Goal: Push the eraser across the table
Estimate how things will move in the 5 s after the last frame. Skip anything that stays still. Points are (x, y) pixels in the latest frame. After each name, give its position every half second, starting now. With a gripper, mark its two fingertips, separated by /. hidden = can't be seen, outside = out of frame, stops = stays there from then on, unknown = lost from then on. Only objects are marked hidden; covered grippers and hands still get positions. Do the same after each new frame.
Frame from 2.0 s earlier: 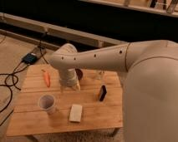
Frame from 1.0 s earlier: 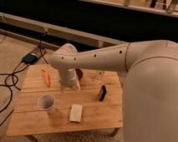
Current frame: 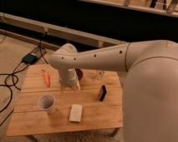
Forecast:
robot's right gripper: (62, 93)/(80, 91) (62, 93)/(80, 91) (62, 93)/(80, 91) (62, 93)/(80, 91) (62, 93)/(80, 91) (65, 91)/(82, 90) (76, 84)/(93, 83) (90, 80)/(107, 81) (102, 84)/(119, 86) (108, 86)/(125, 88) (112, 87)/(128, 90)

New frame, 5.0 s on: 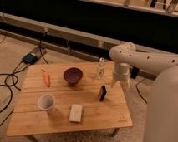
black eraser: (103, 93) (103, 93) (97, 93) (90, 97) (91, 96) (91, 96) (91, 96) (90, 96) (87, 96) (82, 98) (73, 100)
robot's right gripper: (112, 87)/(128, 90) (110, 91)/(126, 93) (100, 96)/(115, 96) (91, 98)/(105, 96) (94, 96)/(108, 95) (93, 93)/(107, 94) (89, 93)/(103, 94) (86, 94)/(99, 94) (81, 95)/(94, 95) (75, 95)/(89, 96) (59, 93)/(73, 93)

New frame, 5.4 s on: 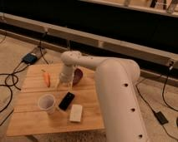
black eraser: (66, 101) (66, 101) (66, 101) (66, 101) (66, 101) (62, 100) (57, 99) (57, 99) (57, 99) (56, 99) (55, 100)
robot's right gripper: (55, 91)/(69, 91) (58, 94)/(73, 93) (58, 99)/(74, 99) (60, 100)/(75, 100) (59, 101)/(73, 102) (54, 98)/(68, 98) (45, 90)/(59, 90) (47, 88)/(61, 88) (50, 94)/(65, 93) (52, 98)/(67, 97) (50, 99)/(65, 98)

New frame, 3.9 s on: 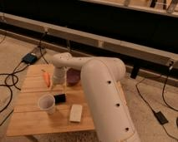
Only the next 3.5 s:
black eraser: (57, 99) (56, 99) (55, 99) (53, 100) (47, 102) (40, 104) (34, 107) (33, 108)
robot's right gripper: (50, 93)/(64, 92) (52, 97)/(67, 96) (51, 99)/(66, 98) (47, 100)/(61, 99) (42, 100)/(57, 100) (34, 101)/(49, 99) (26, 102)/(42, 100) (22, 101)/(38, 99)

